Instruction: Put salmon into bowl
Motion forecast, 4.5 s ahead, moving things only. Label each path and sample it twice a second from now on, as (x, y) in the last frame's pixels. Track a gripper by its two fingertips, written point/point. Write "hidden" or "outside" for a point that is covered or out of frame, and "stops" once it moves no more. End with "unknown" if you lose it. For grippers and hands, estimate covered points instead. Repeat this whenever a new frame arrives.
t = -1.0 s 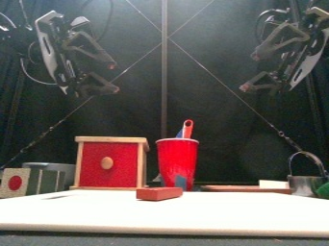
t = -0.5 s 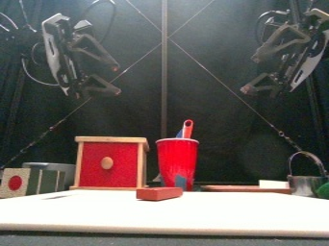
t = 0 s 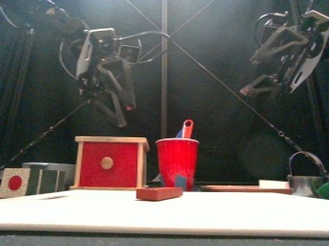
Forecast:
red-orange salmon block: (159, 194) (159, 194) (159, 194) (159, 194) (152, 193) (139, 161) (103, 151) (62, 148) (50, 153) hidden
left gripper: (131, 108)/(123, 125) (153, 149)/(132, 164) (165, 177)/(141, 183) (177, 191)/(147, 190) (173, 194)/(150, 191) (160, 161)/(141, 158) (120, 151)/(104, 150) (75, 147)/(62, 147) (61, 150)/(49, 152) (67, 150)/(52, 155)
right gripper: (252, 62)/(241, 92) (256, 73)/(245, 102) (262, 85)/(250, 111) (269, 95)/(257, 121) (273, 100)/(260, 125) (274, 101)/(262, 127) (274, 104)/(263, 129) (274, 107)/(265, 132) (271, 106)/(264, 131) (270, 105)/(264, 130)

